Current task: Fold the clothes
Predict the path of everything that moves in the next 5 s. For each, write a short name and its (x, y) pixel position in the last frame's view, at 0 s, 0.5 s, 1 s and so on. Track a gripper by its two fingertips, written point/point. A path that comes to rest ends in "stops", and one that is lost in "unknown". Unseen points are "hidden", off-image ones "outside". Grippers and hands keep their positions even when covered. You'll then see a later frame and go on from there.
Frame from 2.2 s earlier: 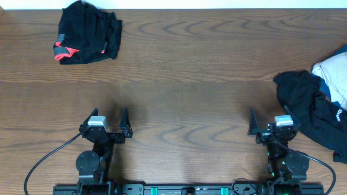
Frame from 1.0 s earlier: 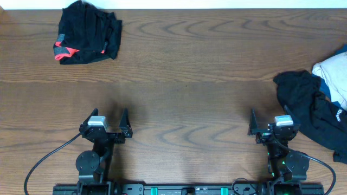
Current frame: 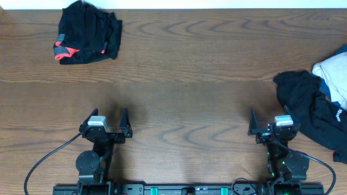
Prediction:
robot's right gripper: (253, 109)/(284, 106) (253, 109)/(284, 106) (253, 109)/(284, 106) (253, 109)/(284, 106) (255, 107)/(287, 104) (243, 114)/(277, 100) (263, 92)/(302, 83) (300, 53)/(334, 55) (314, 65)/(344, 76) (321, 90)/(342, 112) outside

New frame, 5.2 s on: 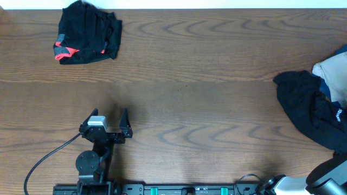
black garment with white logo: (317, 112) (317, 112) (317, 112) (314, 106) (261, 76) (223, 65) (216, 67) stops
robot's right gripper: outside outside outside (343, 81)/(343, 81) (246, 39)/(246, 39) (190, 53)/(201, 54) (222, 52)/(240, 54) (248, 59)/(266, 60) (238, 65)/(255, 62) (242, 64)/(264, 63) (269, 63)/(295, 68)

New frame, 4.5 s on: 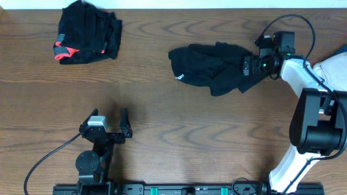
black garment with white logo: (216, 67) (216, 67) (216, 67) (216, 67) (216, 67) (215, 66) (213, 66) (204, 73) (195, 80) (191, 83) (191, 83)
robot's right gripper: (242, 64)/(264, 63) (269, 63)/(295, 68) (262, 68)/(283, 74) (255, 72)/(272, 77) (255, 72)/(266, 76) (259, 72)/(259, 72) (233, 49)/(233, 49) (172, 76)/(172, 76) (152, 87)/(160, 82) (200, 68)/(215, 67) (216, 72)/(240, 72)

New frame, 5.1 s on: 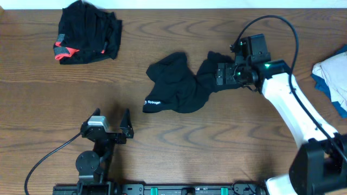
robot's left gripper: (101, 109)/(127, 109) (124, 113)/(145, 117) (121, 100)/(144, 102) (127, 101)/(150, 102) (138, 105)/(160, 107) (135, 106)/(158, 106) (140, 107)/(155, 107) (149, 106)/(149, 106) stops
robot's right gripper: (216, 74)/(240, 74) (215, 72)/(238, 73) (215, 73)/(239, 74) (215, 73)/(239, 74) (215, 74)/(239, 74) (215, 74)/(239, 74) (215, 73)/(239, 74) (219, 67)/(243, 68) (220, 64)/(240, 66) (218, 63)/(235, 66) (225, 65)/(225, 65)

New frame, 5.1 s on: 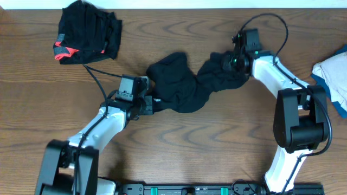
black garment with white logo: (192, 82) (195, 79) (199, 76) (184, 89) (164, 107) (144, 124) (141, 122) (137, 119) (133, 117) (130, 116) (128, 115)
robot's left gripper: (150, 102)/(150, 102) (145, 88)/(146, 88) (136, 86)/(137, 87) (125, 83)/(126, 83) (120, 85)/(120, 85) (117, 79)/(117, 79) (102, 75)/(102, 75) (90, 73)/(90, 73) (75, 69)/(76, 69) (71, 75)/(72, 75) (71, 77)/(72, 77)
robot's right gripper: (226, 61)/(226, 61) (234, 41)/(234, 41) (249, 38)/(249, 38) (266, 32)/(267, 32) (263, 28)/(291, 34) (219, 59)/(242, 58) (184, 96)/(200, 75) (151, 127)/(162, 101) (137, 134)/(150, 109) (162, 138)/(176, 116) (169, 147)/(183, 124)

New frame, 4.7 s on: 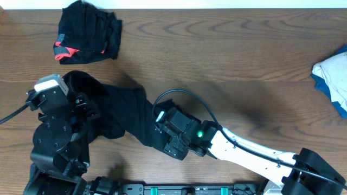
robot's right gripper: (168, 146)/(181, 123) (173, 138)/(189, 117) (174, 132)/(188, 114) (171, 134)/(184, 117) (170, 133)/(182, 118) (172, 122)/(187, 112) (170, 124)/(185, 119) (170, 123)/(183, 119) (170, 118)/(184, 113) (166, 124)/(180, 117) (172, 121)/(173, 121)

